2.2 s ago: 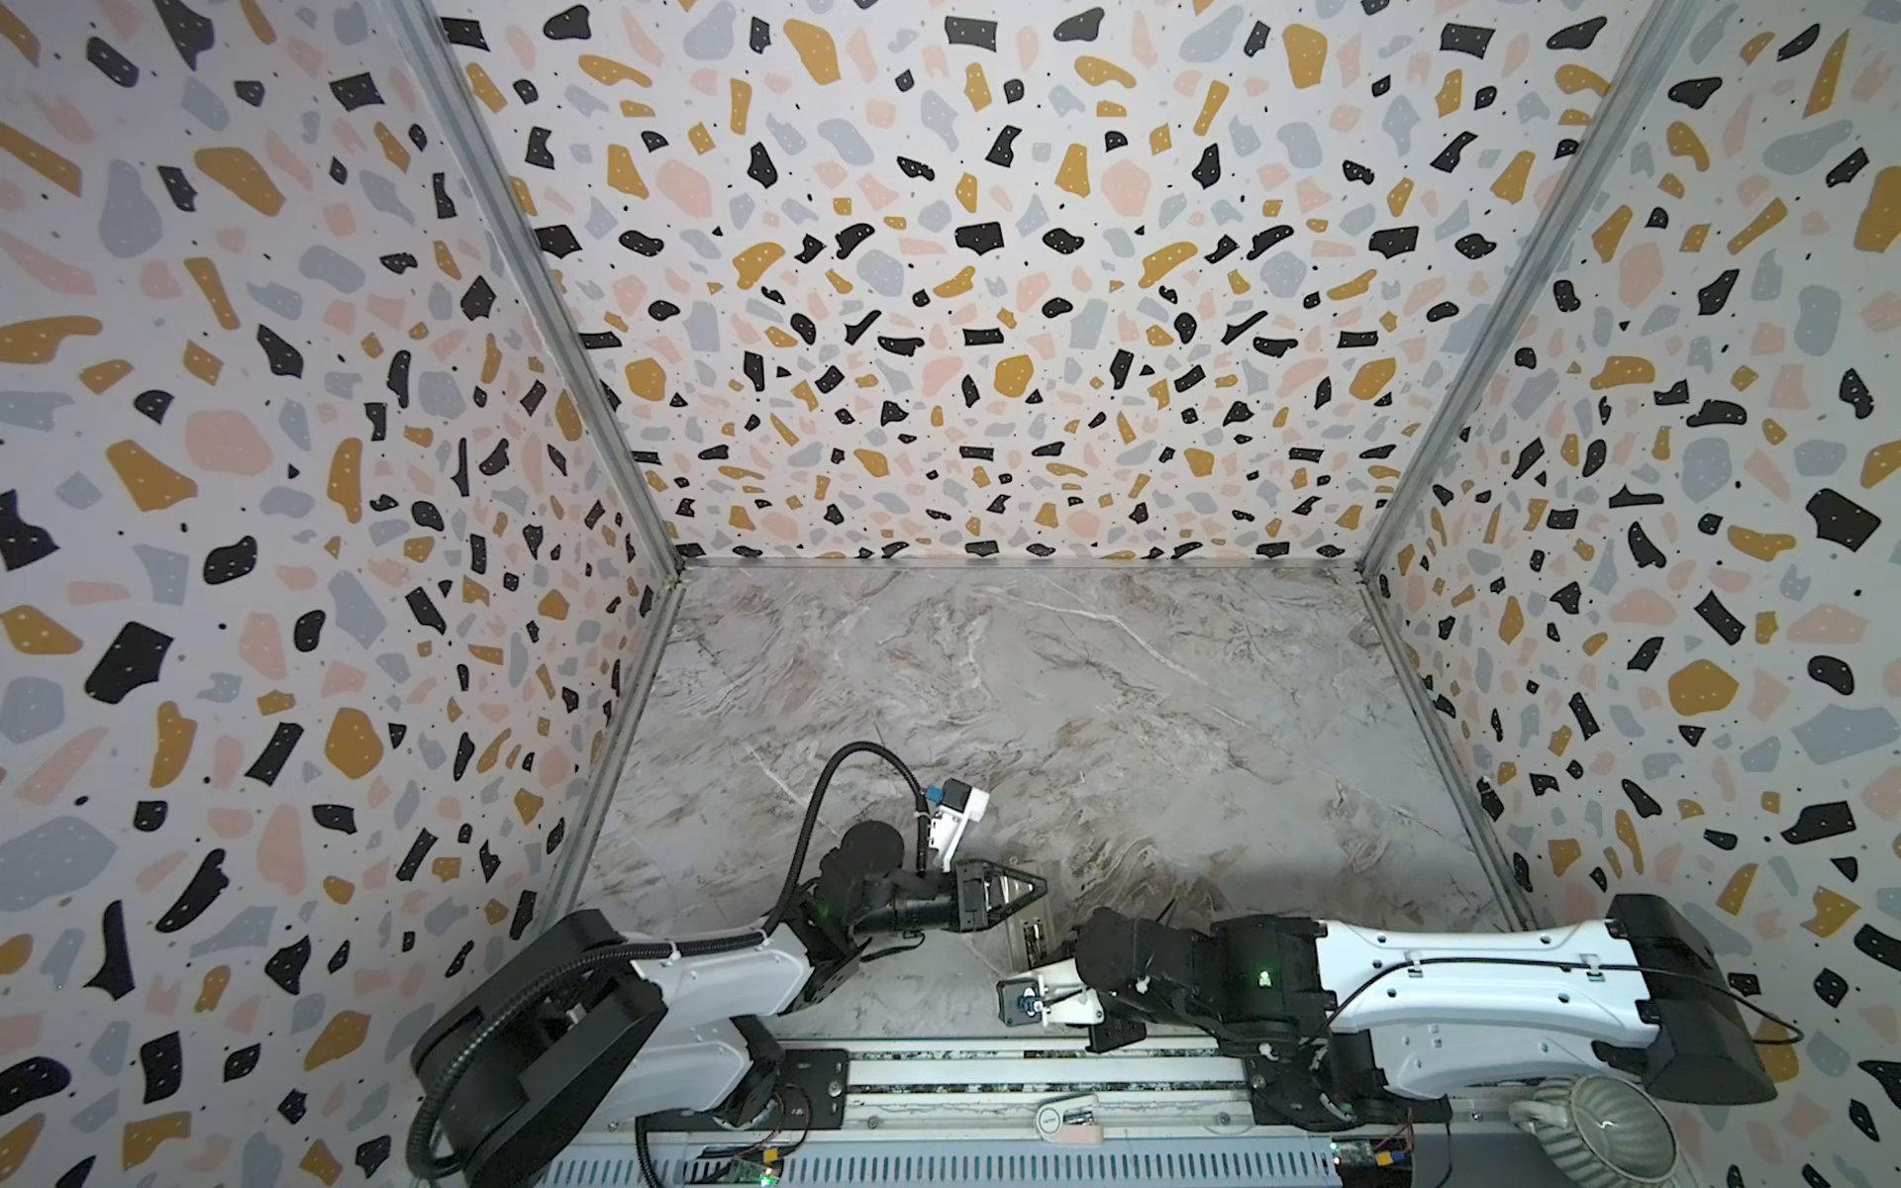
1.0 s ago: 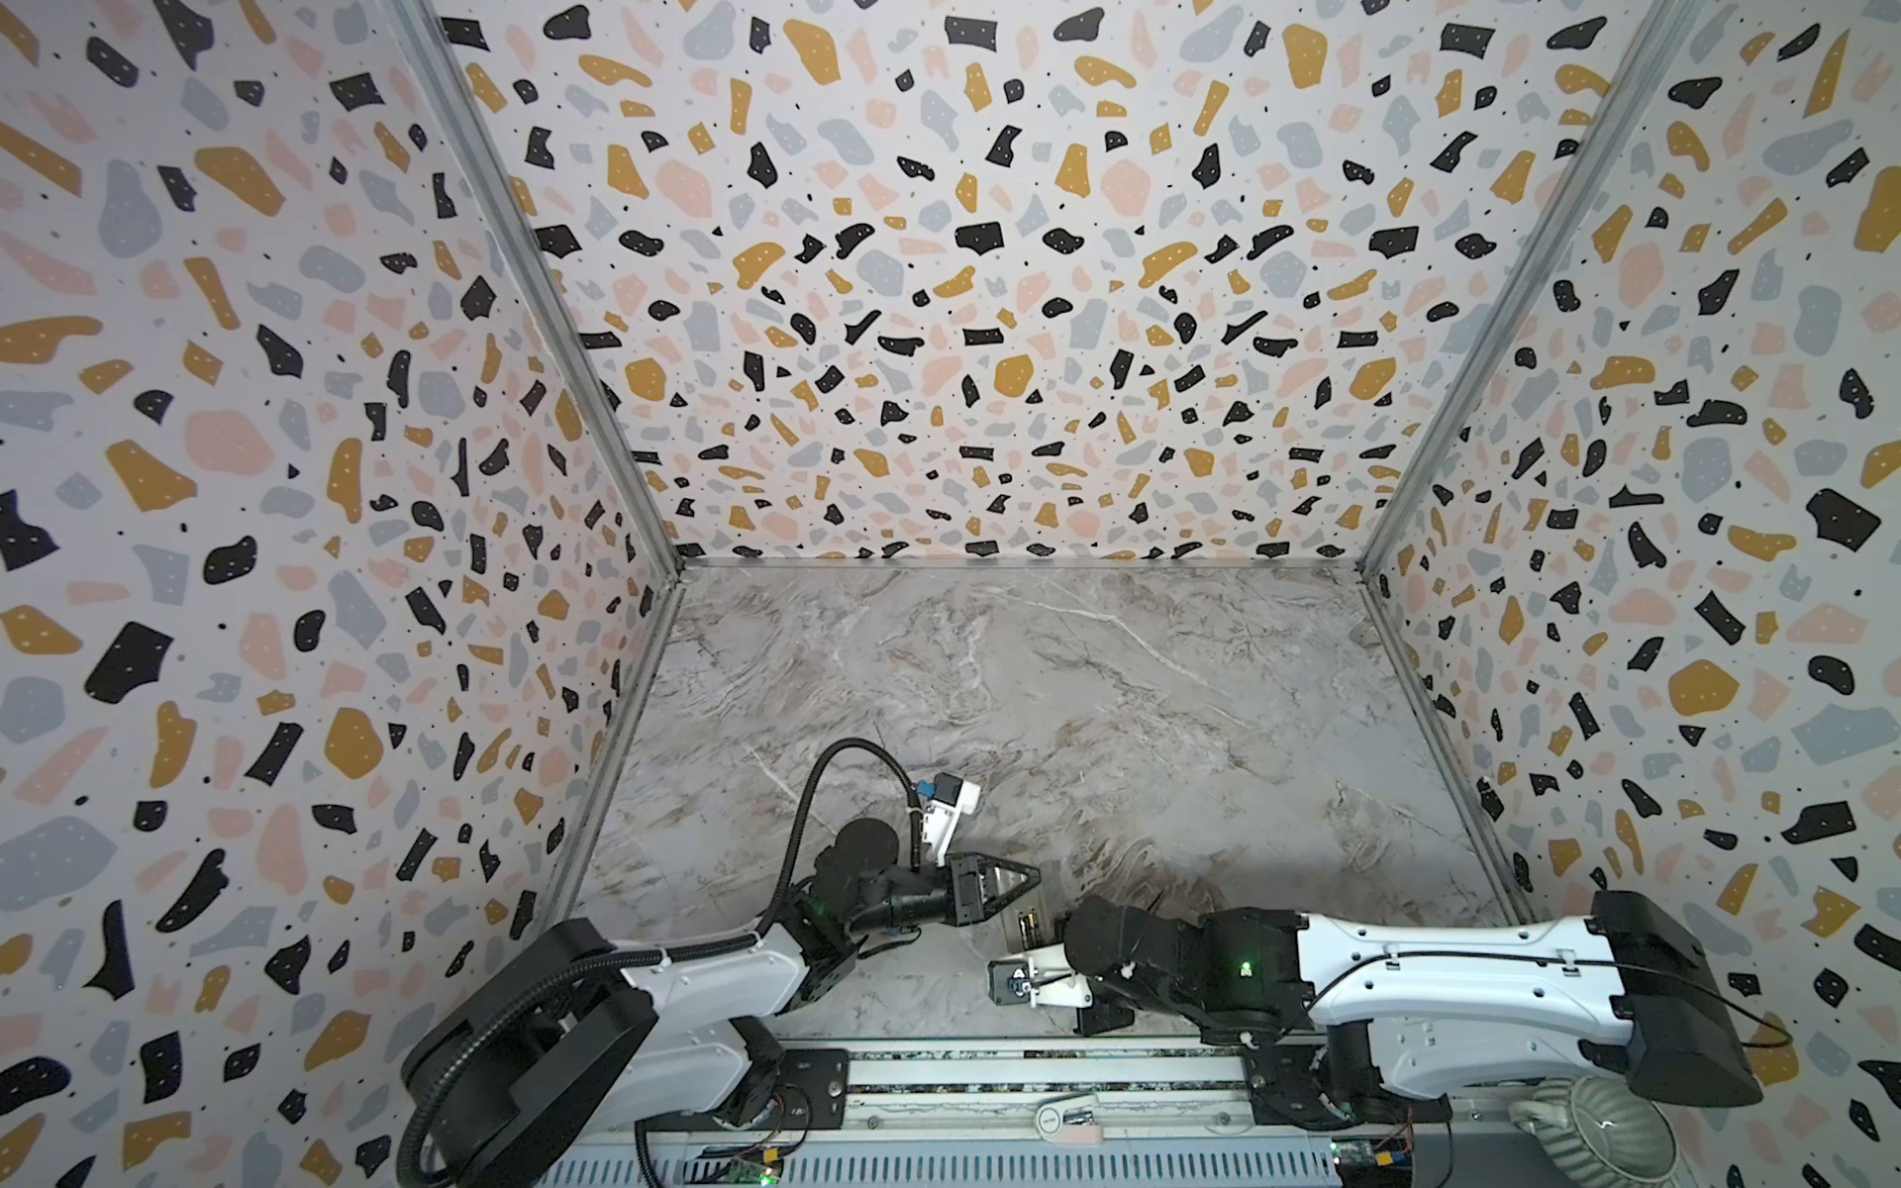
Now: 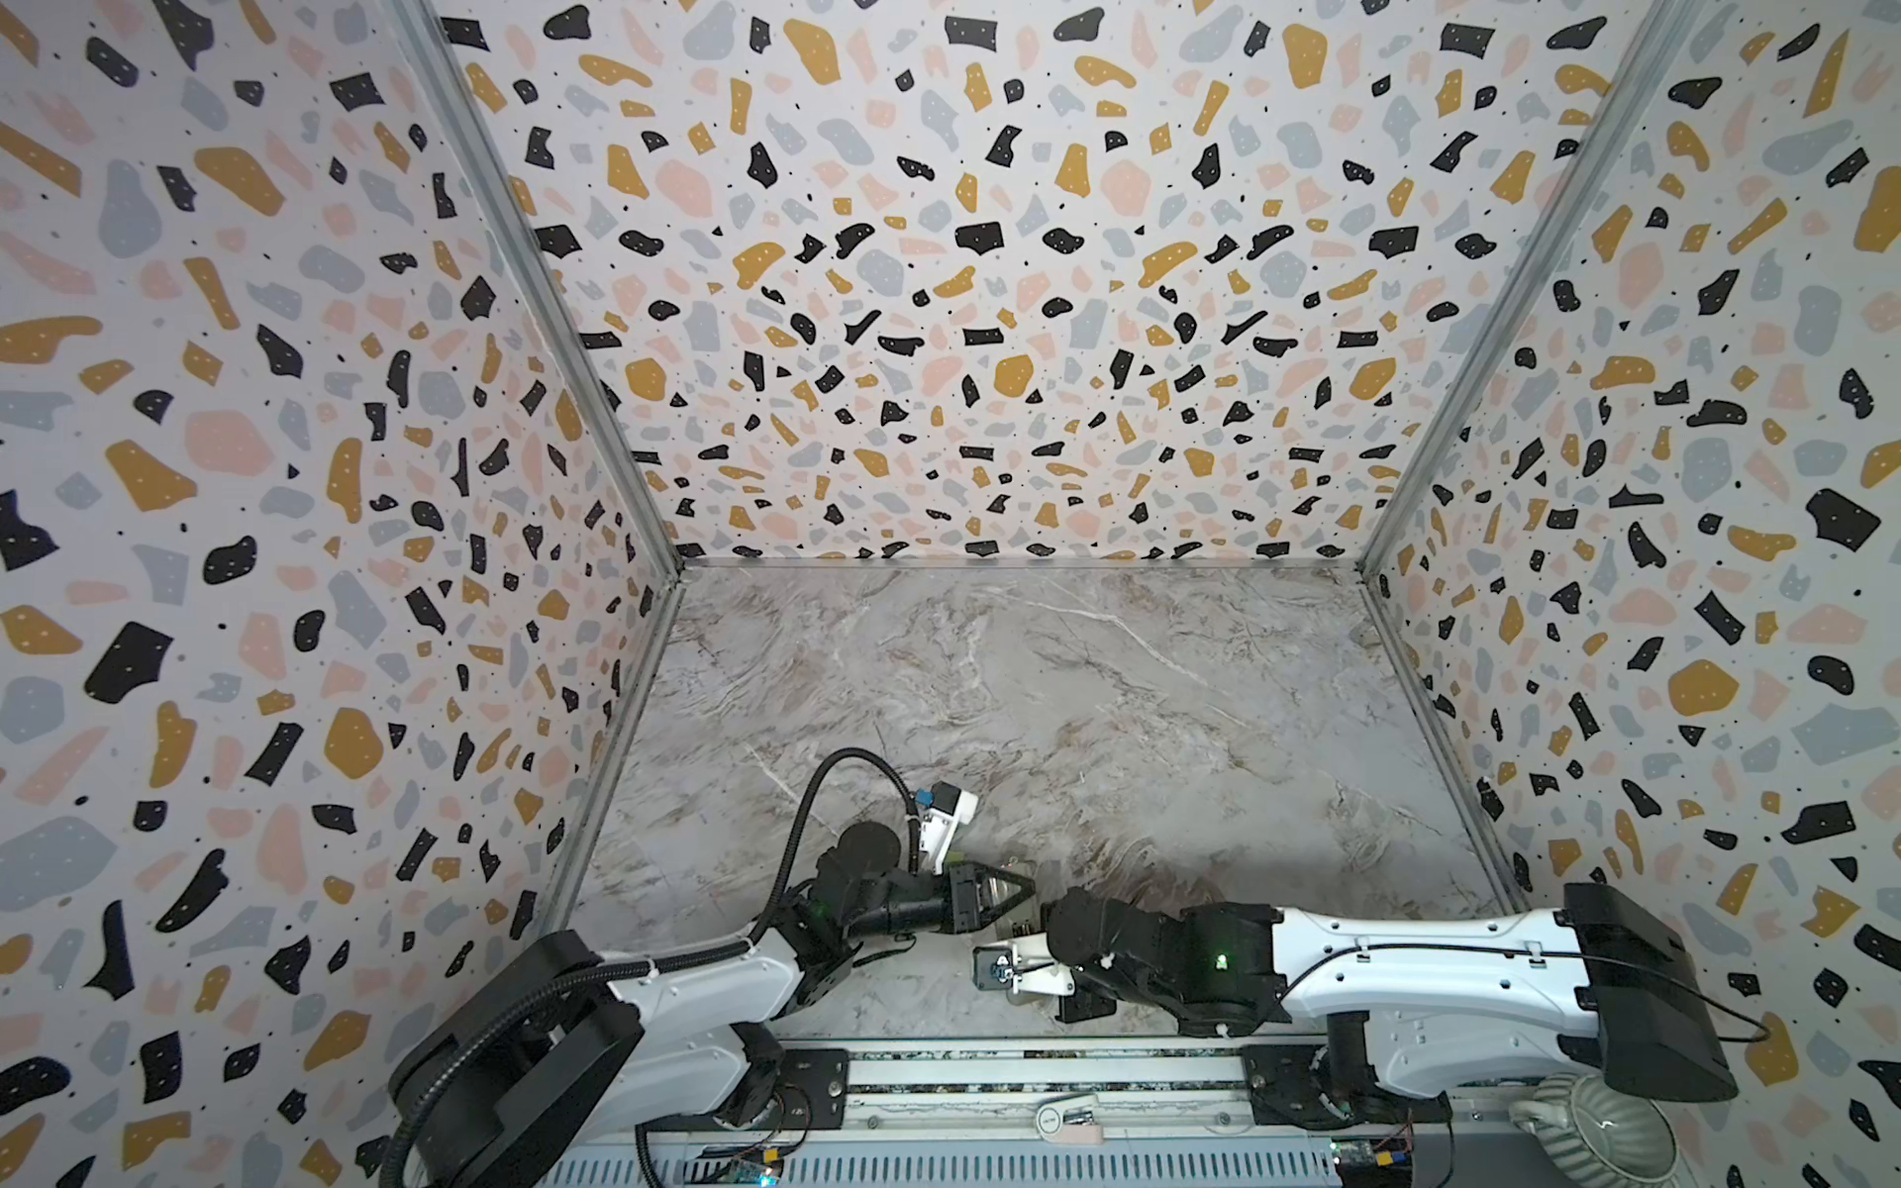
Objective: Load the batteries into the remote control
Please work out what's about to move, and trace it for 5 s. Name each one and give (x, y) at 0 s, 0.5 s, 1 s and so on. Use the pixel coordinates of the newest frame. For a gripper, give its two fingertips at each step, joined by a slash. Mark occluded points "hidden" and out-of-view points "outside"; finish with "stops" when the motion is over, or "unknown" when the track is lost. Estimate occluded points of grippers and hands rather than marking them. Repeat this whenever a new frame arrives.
white remote control: (1016, 927) (982, 907) (956, 898) (949, 907) stops
robot's left gripper: (1025, 890)/(1033, 890) (974, 845)/(981, 843) (944, 840)/(952, 838) (934, 852)/(942, 850) stops
robot's right gripper: (1023, 944)/(1023, 941) (1032, 897)/(1043, 852) (1036, 849)/(1061, 812) (1013, 879)/(1034, 847) (1002, 889)/(1021, 860) (1002, 892)/(1020, 864) (994, 883)/(1013, 855) (997, 873)/(1017, 843) (1020, 856)/(1040, 827) (1015, 853)/(1035, 824) (1002, 847)/(1014, 827)

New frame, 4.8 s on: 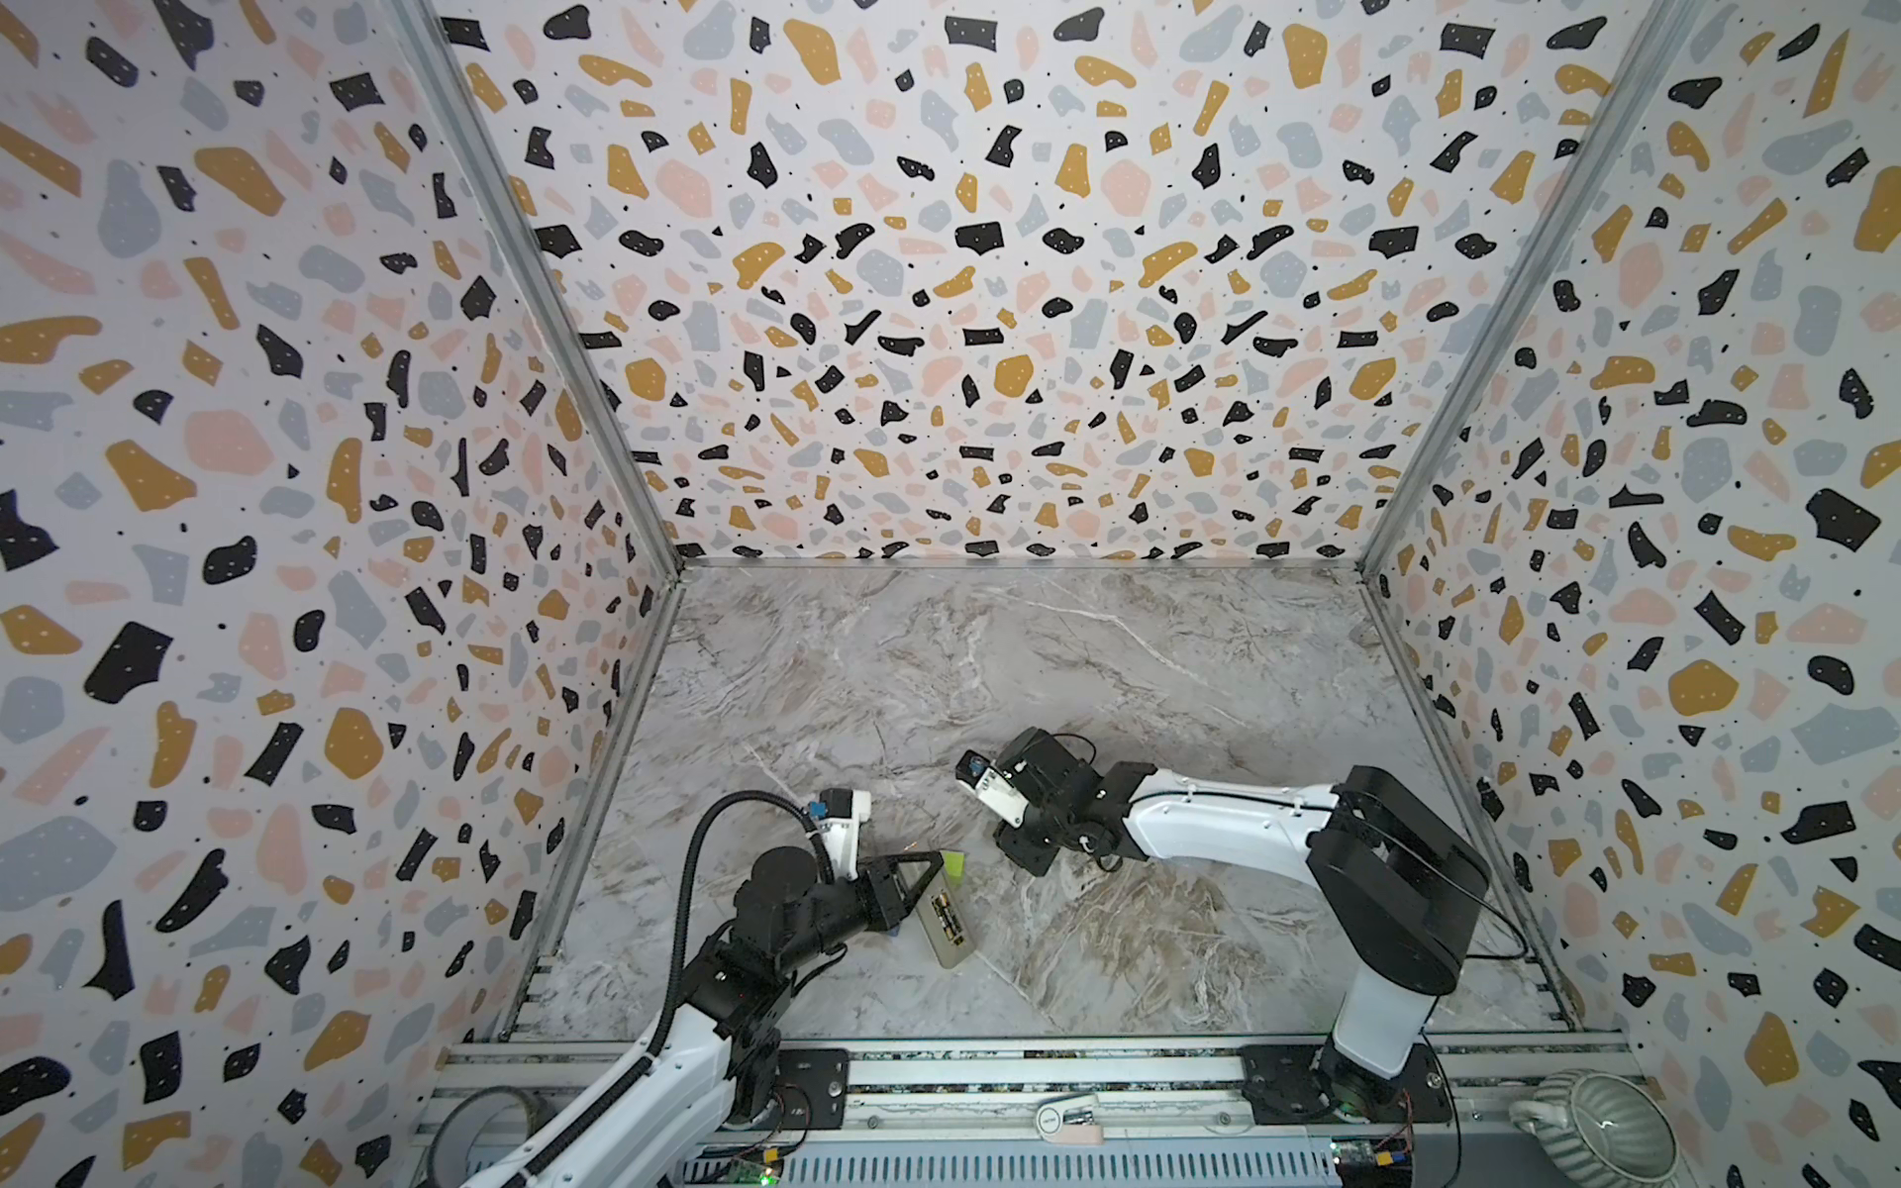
white remote control: (945, 921) (945, 921) (945, 921) (945, 921) (945, 921) (945, 921) (945, 920) (945, 910) (940, 890) (932, 852) (925, 829)
beige battery cover: (1037, 903) (1037, 903) (1037, 903) (1037, 903) (1037, 903) (1037, 903) (1037, 903) (1039, 903) (1040, 903) (1037, 896) (1015, 844)
robot's left gripper: (929, 861)/(938, 859) (929, 862)/(939, 860) (929, 863)/(939, 861) (929, 864)/(939, 862) (930, 864)/(939, 863) (930, 862)/(939, 861) (930, 861)/(939, 860) (930, 853)/(939, 852) (924, 837)/(933, 835) (905, 800)/(912, 798) (892, 785)/(898, 782)
robot's right gripper: (999, 841)/(1013, 817) (1001, 848)/(1013, 828) (1000, 842)/(1010, 826) (1005, 833)/(1007, 829) (1015, 879)/(1017, 876) (1019, 889)/(1026, 877) (1017, 896)/(1034, 862) (1025, 893)/(1041, 863) (1029, 886)/(1039, 868) (1035, 889)/(1044, 873) (1025, 852)/(1035, 834)

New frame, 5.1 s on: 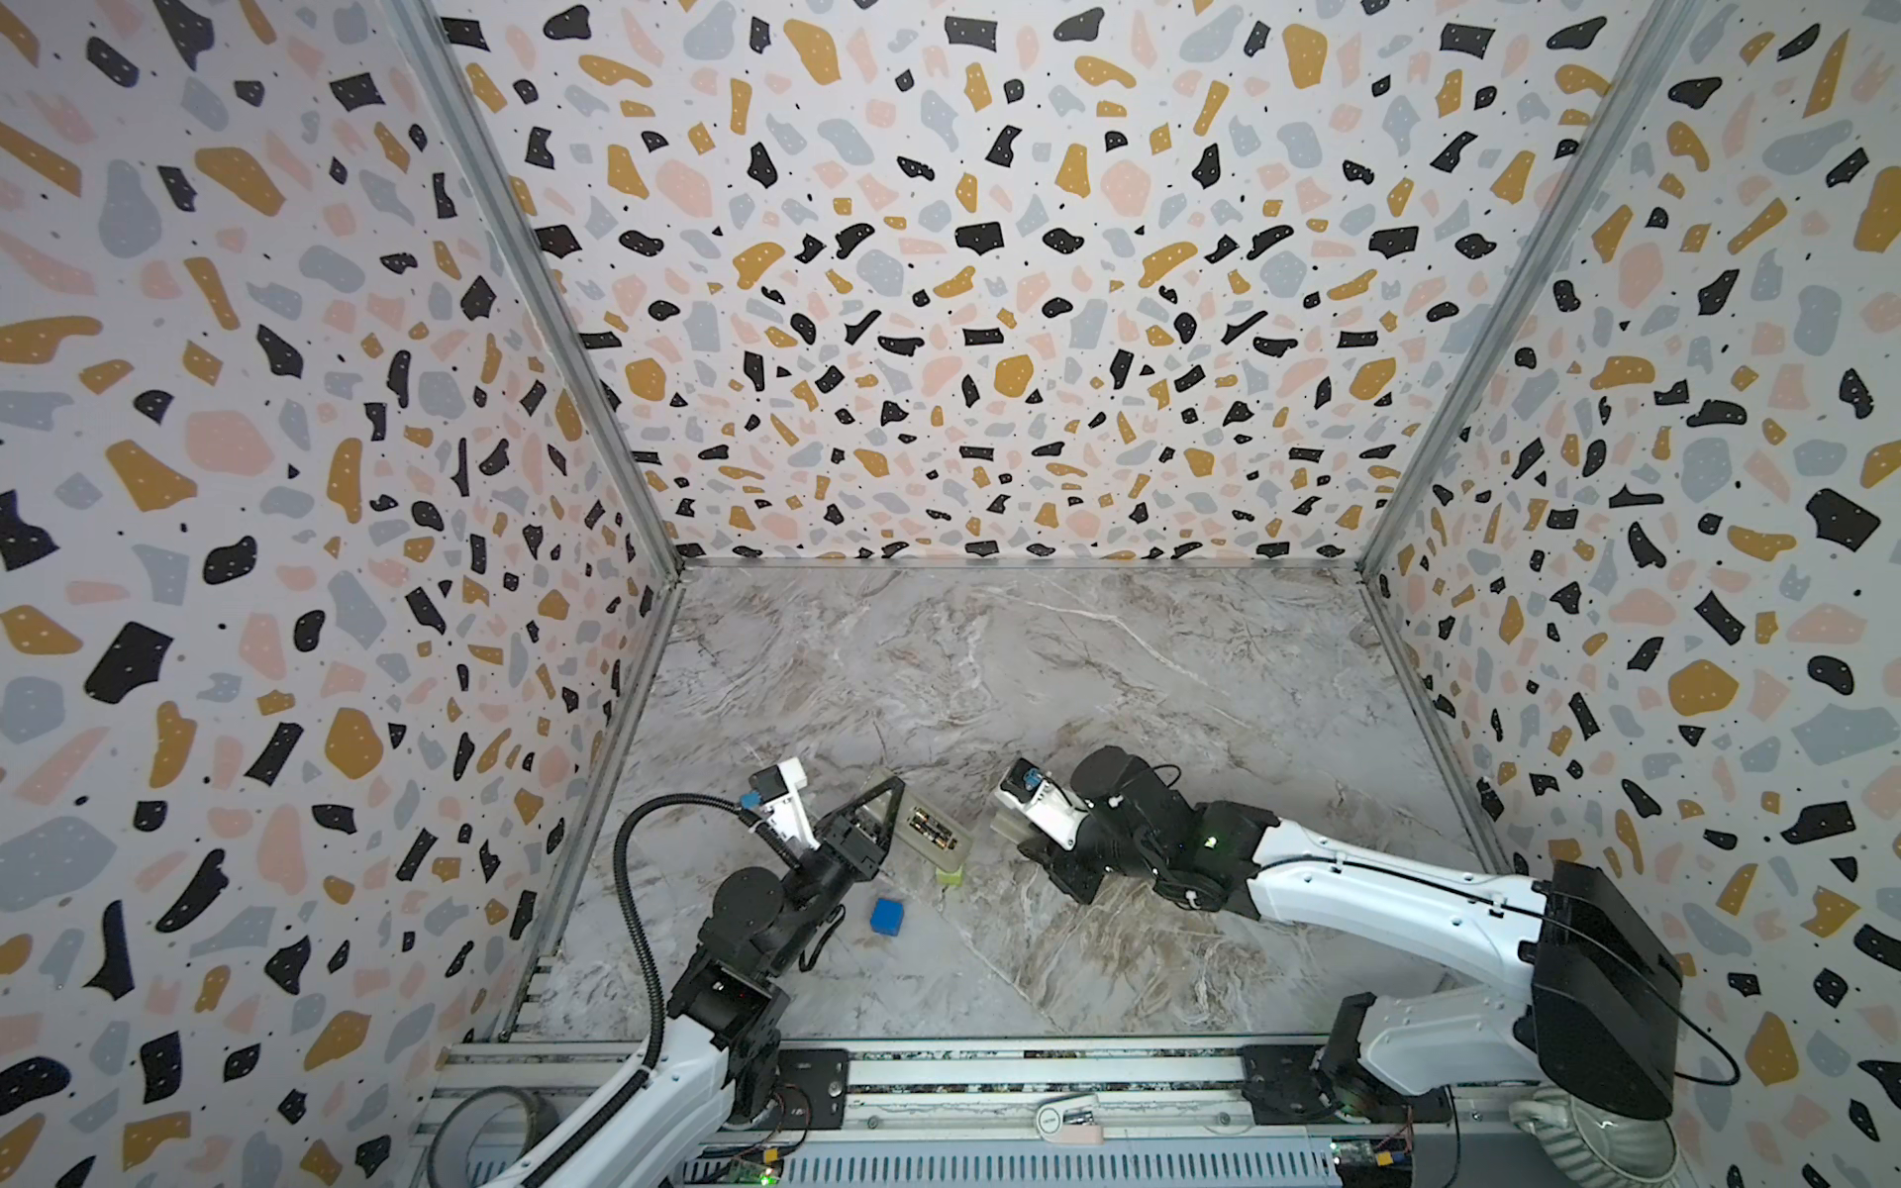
beige battery cover: (1010, 832) (968, 811) (930, 823) (930, 826) (929, 826) (927, 826) (927, 826) (929, 831) (936, 844) stops
robot's right gripper: (1021, 850)/(1030, 832) (976, 834)/(985, 814) (937, 843)/(945, 823) (937, 842)/(946, 822) (933, 840)/(942, 820) (929, 841)/(938, 822) (926, 839)/(938, 815) (922, 845)/(938, 813) (919, 848)/(943, 797) (953, 836)/(978, 789) (957, 845)/(980, 800)

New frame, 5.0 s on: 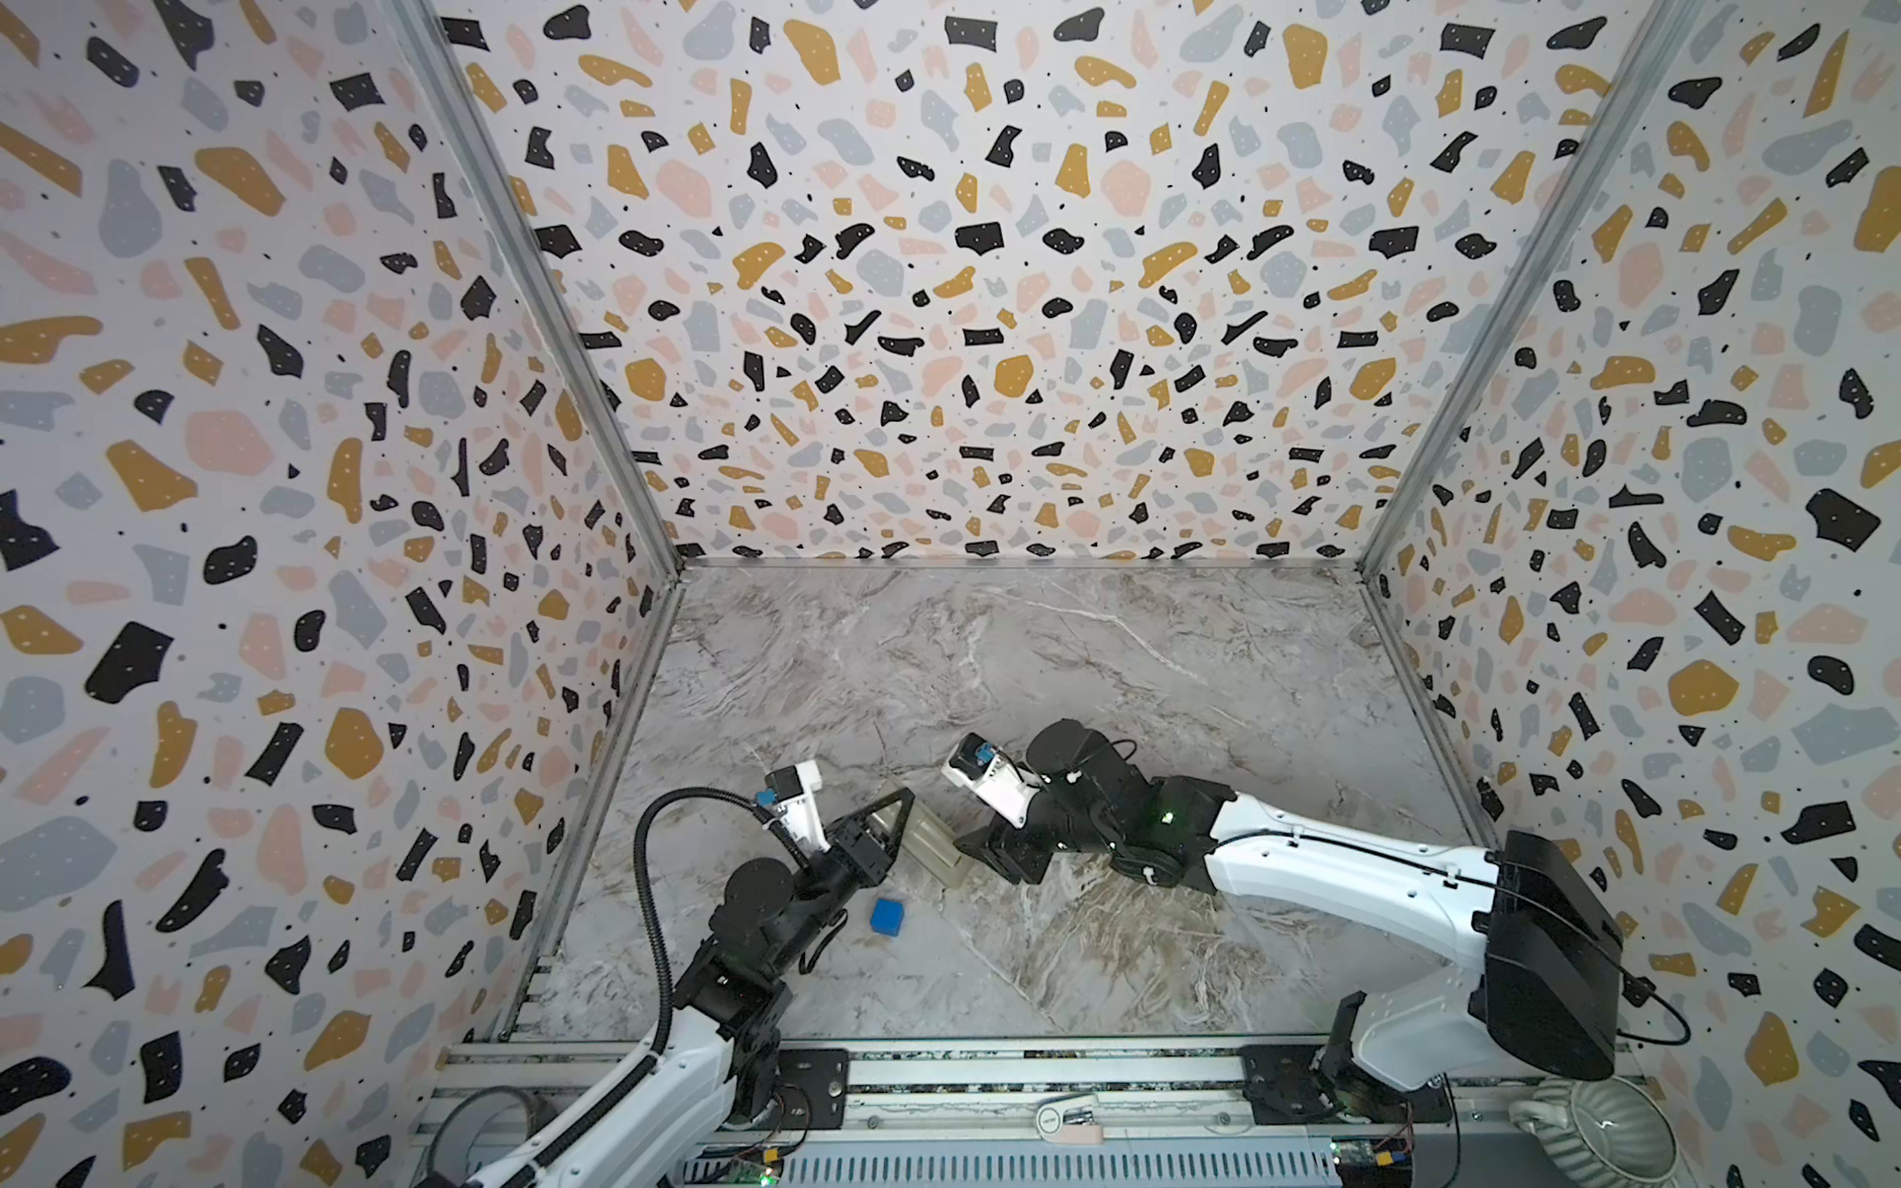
white remote control: (933, 843) (933, 843) (933, 843) (933, 845) (933, 849) (933, 845) (933, 839) (931, 836) (930, 834) (944, 823) (993, 801)
beige battery cover: (939, 846) (939, 846) (939, 846) (939, 848) (939, 852) (939, 848) (939, 842) (937, 839) (936, 837) (950, 827) (999, 806)
robot's left gripper: (902, 797)/(910, 794) (902, 797)/(910, 795) (903, 798)/(910, 795) (902, 799)/(910, 796) (902, 801)/(910, 798) (903, 797)/(910, 794) (903, 795)/(909, 792) (902, 795)/(908, 792) (900, 792)/(906, 789) (892, 802)/(919, 796) (928, 792)/(963, 818)
robot's right gripper: (957, 845)/(980, 800) (953, 848)/(975, 805) (952, 851)/(973, 810) (949, 853)/(970, 813) (948, 853)/(968, 814) (944, 853)/(970, 802) (935, 863)/(962, 805) (926, 881)/(948, 831) (927, 873)/(945, 834) (947, 865)/(966, 828) (999, 843)/(1010, 805)

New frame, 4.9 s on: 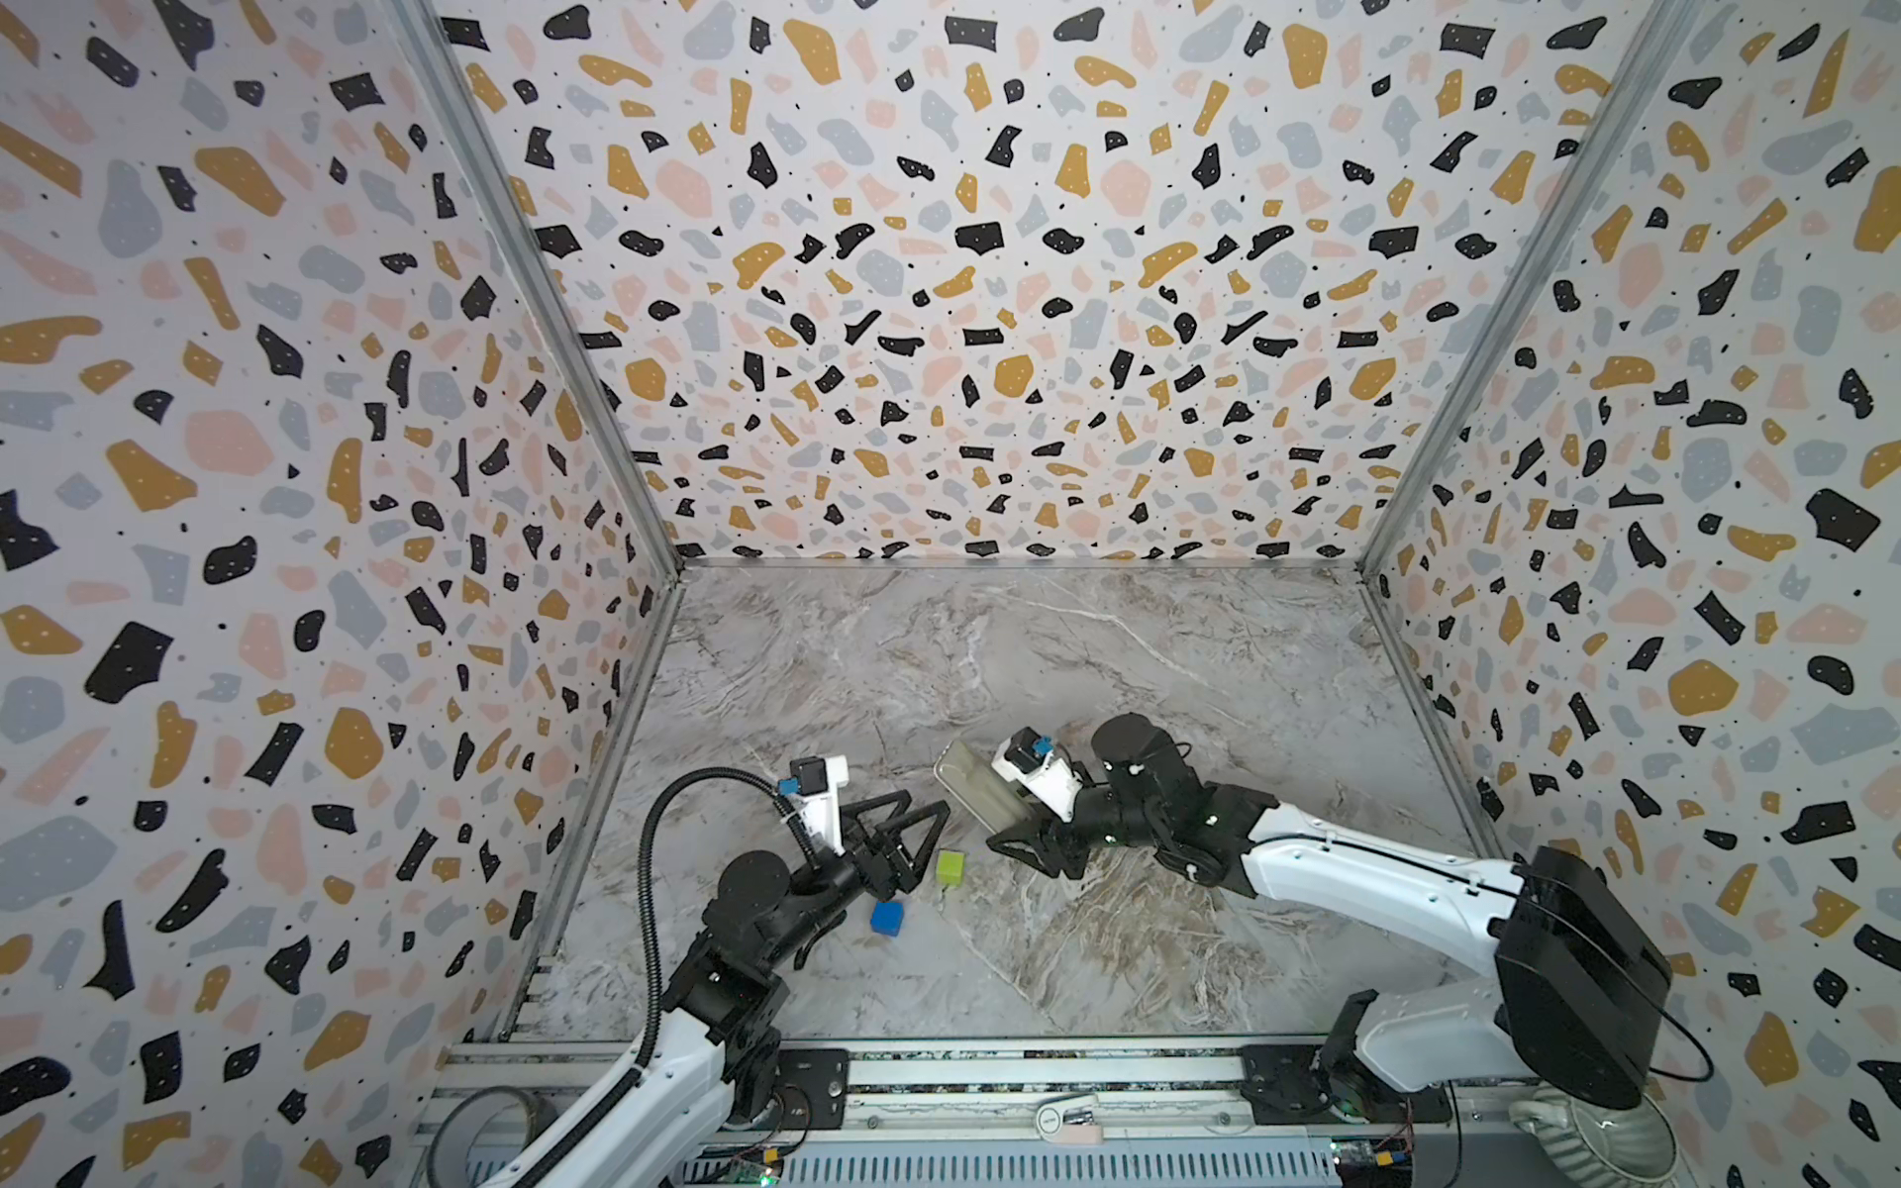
white remote control: (983, 799) (1022, 808) (1030, 819) (1031, 820) (1024, 815) (971, 815) (917, 816) (894, 835) (891, 832) (888, 826) (902, 820)
beige battery cover: (989, 805) (1028, 811) (1036, 822) (1037, 823) (1030, 818) hidden hidden hidden hidden hidden hidden
robot's left gripper: (910, 795)/(947, 808) (981, 782)/(1008, 835) (1031, 786)/(1051, 832) (1045, 794)/(1061, 834) (1028, 784)/(1050, 818) (967, 740)/(1004, 755) (904, 778)/(943, 783) (882, 812)/(919, 815) stops
robot's right gripper: (989, 843)/(1004, 806) (1021, 857)/(1019, 813) (1034, 884)/(1022, 837) (1037, 884)/(1024, 838) (1036, 887)/(1021, 820) (1029, 852)/(1041, 770) (1028, 836)/(1055, 764) (1035, 843)/(1066, 774) stops

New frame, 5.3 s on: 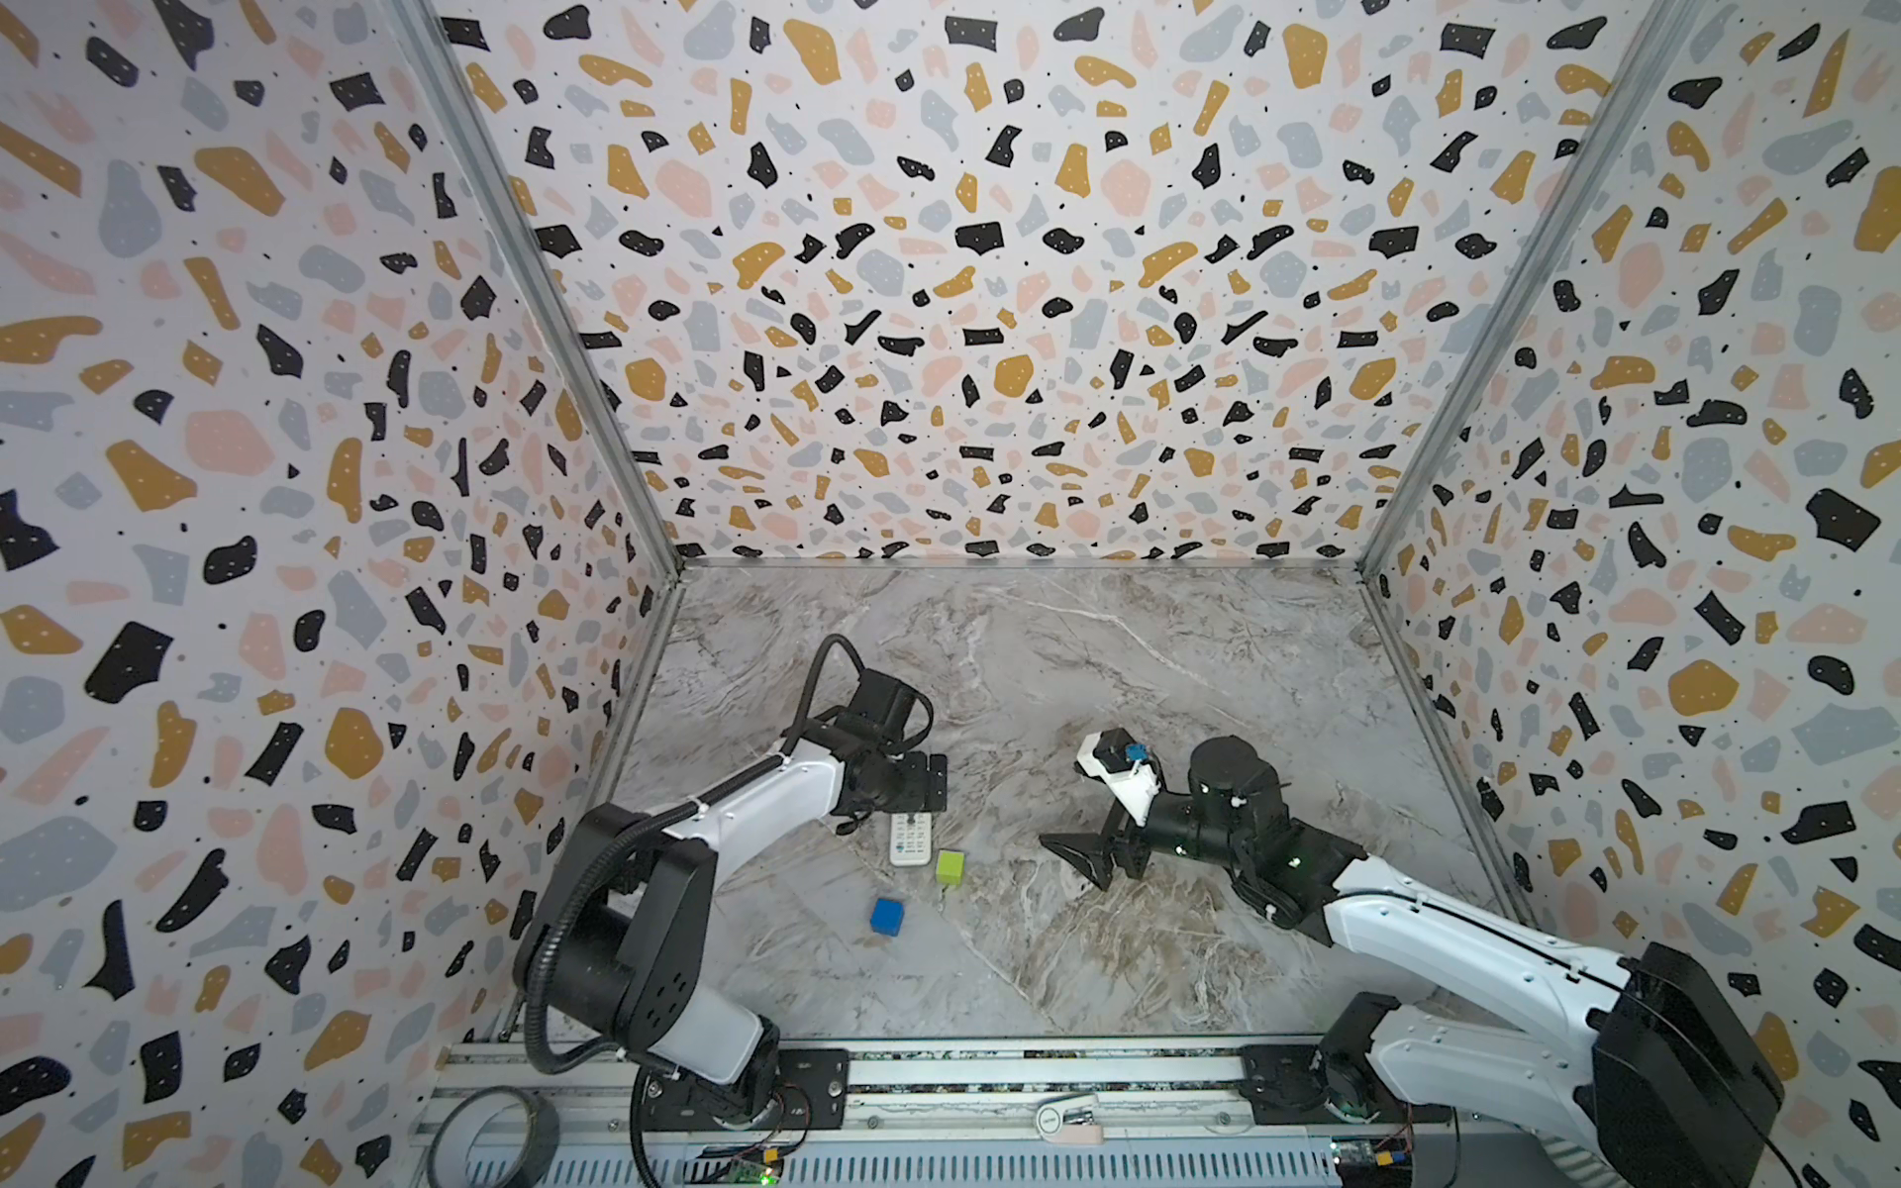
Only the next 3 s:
robot's left gripper: (869, 794)/(940, 792) (793, 747)/(871, 734) (672, 796)/(750, 752) (668, 802)/(746, 761) (699, 768)/(778, 740) stops
robot's right gripper: (1042, 838)/(1075, 769) (1117, 788)/(1176, 748) (1235, 754)/(1317, 754) (1251, 770)/(1334, 773) (1241, 741)/(1323, 739) (1255, 714)/(1333, 716) (1253, 720)/(1330, 725)

